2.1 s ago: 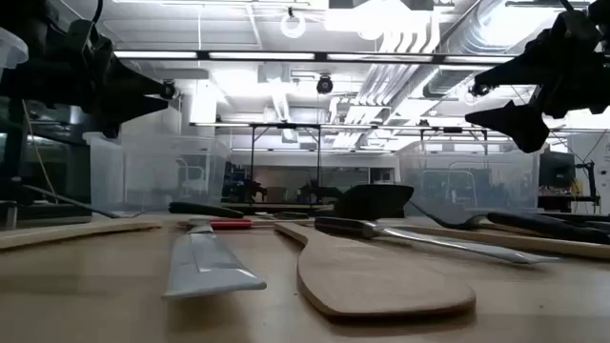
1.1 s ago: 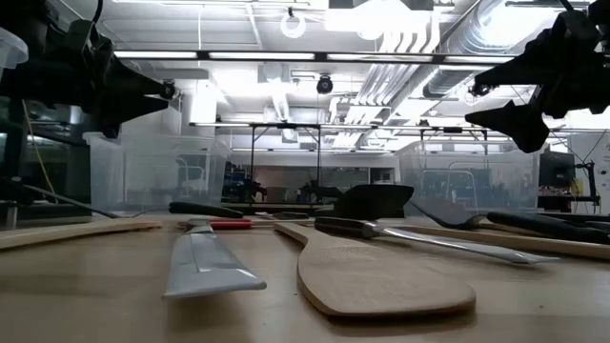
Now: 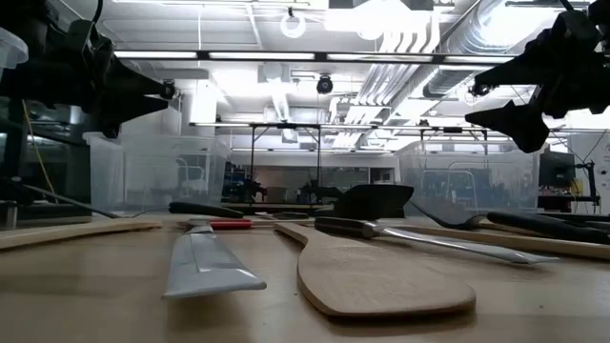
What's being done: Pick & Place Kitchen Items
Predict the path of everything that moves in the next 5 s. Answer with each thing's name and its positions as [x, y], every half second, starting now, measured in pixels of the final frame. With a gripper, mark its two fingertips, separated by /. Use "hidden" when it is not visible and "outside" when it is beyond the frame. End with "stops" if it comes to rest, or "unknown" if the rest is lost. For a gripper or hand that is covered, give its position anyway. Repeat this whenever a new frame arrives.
robot's right gripper: [474, 87]/[466, 122] [474, 87]/[466, 122] [474, 87]/[466, 122] [474, 87]/[466, 122] [474, 87]/[466, 122] [486, 70]/[478, 120] [476, 81]/[487, 124] [466, 114]/[496, 147] [473, 156]/[511, 168] [495, 192]/[539, 195] [483, 214]/[530, 216]

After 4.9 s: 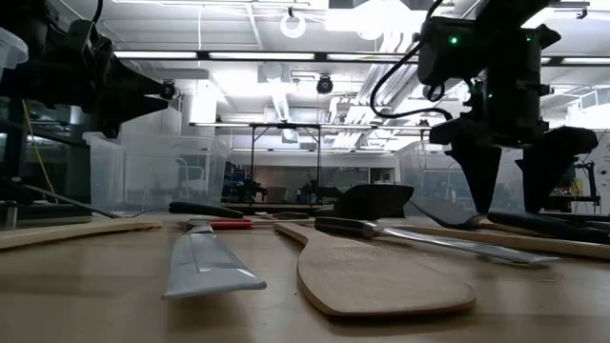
black rectangular spatula: [510, 221] [510, 221] [510, 221] [510, 221] [505, 215] [498, 180] [492, 144] [476, 116] [456, 94] [435, 72] [432, 103]
robot's right gripper: [484, 211]/[531, 213] [481, 216]/[521, 218] [488, 221]/[514, 221] [489, 229]/[515, 229] [500, 228]/[515, 228] [523, 198]/[539, 200] [499, 155]/[513, 161] [424, 91]/[431, 101] [419, 54]/[423, 57] [446, 95]/[452, 90] [444, 124]/[453, 120]

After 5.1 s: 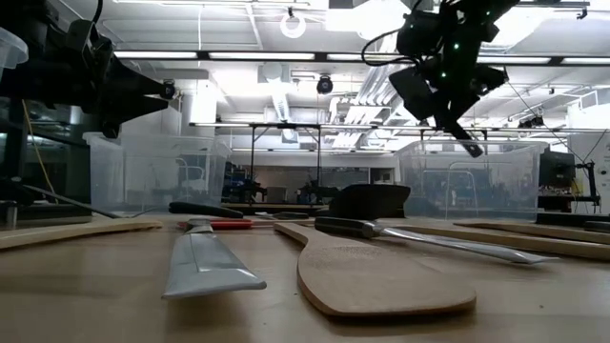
black rectangular spatula: [432, 110] [437, 126] [443, 128] [449, 131] [452, 138] [454, 158] [458, 176] [463, 178] stops
robot's right gripper: [443, 127]/[452, 123] [436, 137]/[447, 136] [431, 139]/[442, 141] [432, 141]/[441, 145] [432, 142]/[444, 147] [432, 143]/[446, 147] [434, 143]/[449, 146] [410, 121]/[424, 124] [381, 110]/[384, 109] [386, 128]/[378, 126] [398, 174]/[382, 156]

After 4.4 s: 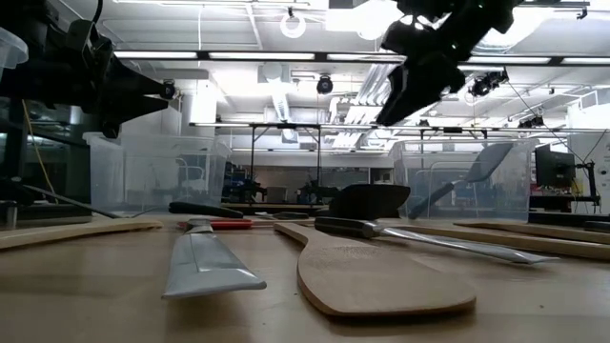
black round spatula: [364, 203] [364, 203] [364, 203] [363, 201] [356, 163] [349, 115] [379, 81] [413, 71] [444, 66] [440, 95] [436, 123]
robot's right gripper: [384, 124]/[379, 123] [401, 165]/[385, 149] [380, 204]/[367, 184] [372, 198]/[368, 190] [363, 173]/[363, 173] [353, 95]/[353, 95] [390, 41]/[390, 41] outside [461, 17]/[461, 17] [453, 45]/[453, 45] [451, 73]/[451, 73]

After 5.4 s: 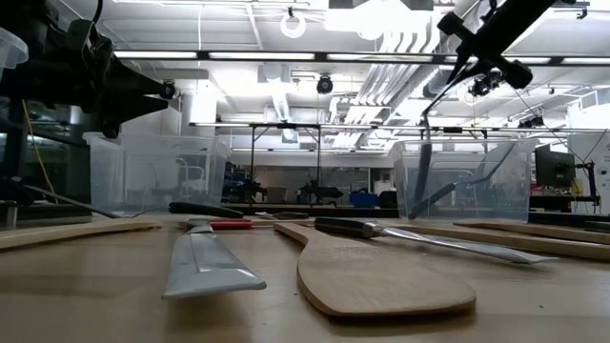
black round spatula: [433, 143] [431, 153] [437, 156] [452, 153] [465, 156] [470, 169] stops
robot's right gripper: [449, 85]/[449, 85] [447, 101]/[447, 101] [450, 113]/[454, 115] [446, 114]/[457, 120] [445, 109]/[461, 119] [435, 86]/[451, 98] [420, 61]/[424, 76] [384, 59]/[380, 76] [415, 106]/[410, 113] [455, 100]/[458, 120] [518, 144]/[551, 156]

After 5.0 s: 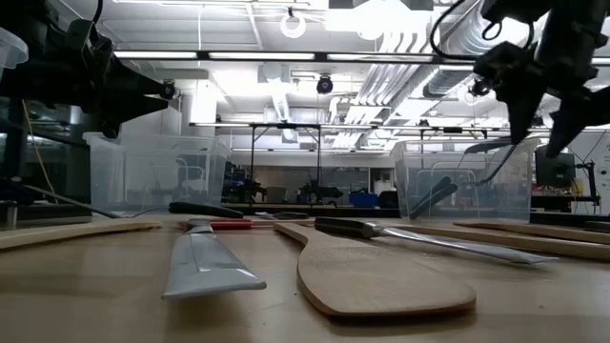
black-handled knife: [601, 227] [601, 227] [601, 227] [601, 227] [601, 227] [600, 227] [599, 226] [595, 209] [564, 160] [503, 101] [433, 44]
robot's right gripper: [518, 144]/[551, 156] [575, 176]/outside outside outside outside outside outside outside [553, 158]/[559, 163] [471, 90]/[475, 96] [413, 33]/[415, 42]

